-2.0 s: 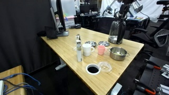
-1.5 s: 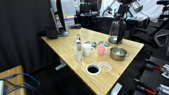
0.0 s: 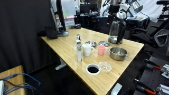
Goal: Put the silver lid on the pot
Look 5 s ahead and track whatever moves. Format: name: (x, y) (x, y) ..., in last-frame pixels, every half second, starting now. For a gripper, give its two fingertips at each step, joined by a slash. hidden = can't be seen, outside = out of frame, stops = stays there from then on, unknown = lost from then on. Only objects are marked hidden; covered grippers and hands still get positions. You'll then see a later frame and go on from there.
silver lid: (104, 44) (104, 44) (104, 44) (104, 44) (104, 44) (104, 44) (104, 44) (104, 43) (104, 42) (104, 40) (109, 38)
gripper: (110, 23)/(108, 27) (108, 30)/(109, 33) (108, 30)/(108, 33) (107, 34)/(107, 37) (105, 37)/(105, 40) (105, 40)/(106, 43) (105, 41)/(106, 45) (105, 42)/(105, 44) (104, 43)/(104, 43) (104, 39)/(104, 39) (110, 37)/(110, 37)

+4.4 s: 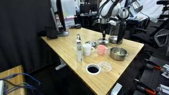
silver lid: (103, 41) (109, 38) (112, 39) (114, 38) (118, 42) (120, 45) (119, 47) (119, 49) (118, 49) (117, 49) (116, 50)
gripper: (104, 40)/(104, 40) (109, 37)/(109, 37) (113, 38)/(113, 38) (114, 37)/(114, 37) (118, 40)/(118, 40) (121, 43)/(121, 43) (119, 45)/(119, 45) (119, 48)/(120, 48) (119, 48)/(119, 48) (117, 48)/(117, 48) (116, 49)/(118, 50)

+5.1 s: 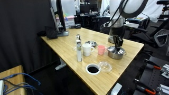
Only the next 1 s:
gripper: (116, 48)/(118, 50) (116, 48)/(118, 50) (115, 41)/(120, 46)

